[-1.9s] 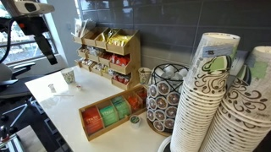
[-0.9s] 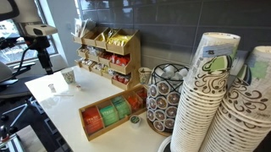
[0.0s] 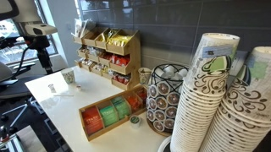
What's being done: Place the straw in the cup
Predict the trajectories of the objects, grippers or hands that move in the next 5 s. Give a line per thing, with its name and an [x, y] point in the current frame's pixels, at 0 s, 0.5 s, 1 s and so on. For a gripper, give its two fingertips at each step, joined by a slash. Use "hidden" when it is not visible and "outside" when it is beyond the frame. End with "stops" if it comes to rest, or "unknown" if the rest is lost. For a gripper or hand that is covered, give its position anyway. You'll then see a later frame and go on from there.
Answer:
thin translucent straw: [64, 95] [64, 95] [64, 95] [64, 95] [64, 95] [64, 95] [64, 95] [63, 96] [63, 96] [63, 92] [60, 90]
gripper: [52, 74]/[51, 68] [55, 83]/[57, 76] [58, 85]/[60, 78] [60, 88]/[63, 80] [60, 94]/[64, 86] [60, 98]/[65, 90] [62, 99]/[67, 91] [66, 98]/[68, 95] [68, 96]/[68, 96] [69, 92]/[69, 92] [66, 83]/[66, 82]

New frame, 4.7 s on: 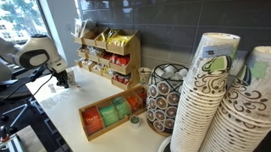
thin translucent straw: [62, 88] [57, 91] [53, 95] stops
gripper: [67, 88]/[68, 88] [63, 79]/[63, 78] [59, 71]/[58, 70] [57, 69]/[57, 68] [55, 73]/[51, 70] [51, 81]/[39, 76] [49, 86]/[36, 82] [50, 86]/[37, 82] [56, 89]/[45, 86] [61, 91]/[50, 89] [62, 92]/[54, 91]

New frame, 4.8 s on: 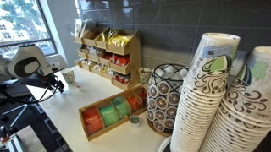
gripper: [62, 92]/[52, 90] [62, 92]/[57, 91] [59, 91]/[59, 91] [59, 91]/[59, 91] [62, 92]/[57, 91] [63, 92]/[57, 91] [61, 91]/[60, 91] [61, 89]/[61, 89] [62, 86]/[62, 86] [65, 88]/[58, 88] [67, 90]/[56, 90]

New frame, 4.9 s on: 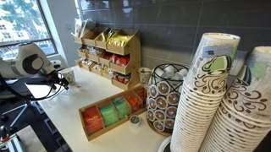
thin translucent straw: [57, 95] [58, 94] [59, 94] [60, 94] stops
gripper: [67, 89]/[56, 89] [66, 91]/[60, 91] [64, 91]/[63, 91] [64, 90]/[64, 90] [65, 89]/[65, 89] [66, 87]/[66, 87] [66, 81]/[65, 81] [69, 83]/[62, 82] [70, 87]/[60, 86] [69, 91]/[62, 90] [67, 90]/[66, 90]

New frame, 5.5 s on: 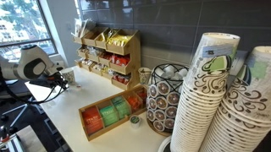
thin translucent straw: [61, 93] [60, 90] [59, 86] [57, 82] [57, 76] [56, 70] [57, 67] [59, 65] [60, 65] [62, 66] [65, 68]
gripper: [65, 89]/[65, 89] [59, 88]/[59, 88] [61, 85]/[61, 85] [60, 82]/[60, 82] [58, 78]/[58, 78] [55, 72]/[55, 72] [54, 67]/[54, 67] [58, 62]/[58, 62] [59, 57]/[59, 57] [64, 58]/[64, 58] [67, 60]/[67, 60]

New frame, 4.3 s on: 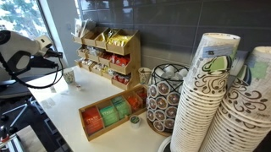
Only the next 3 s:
thin translucent straw: [61, 65] [64, 67] [67, 69] [69, 71] [69, 69] stops
gripper: [61, 57]/[61, 57] [67, 60]/[67, 59] [68, 62]/[68, 62] [71, 64]/[69, 64] [72, 61]/[63, 60] [72, 57]/[61, 56] [73, 58]/[63, 55]

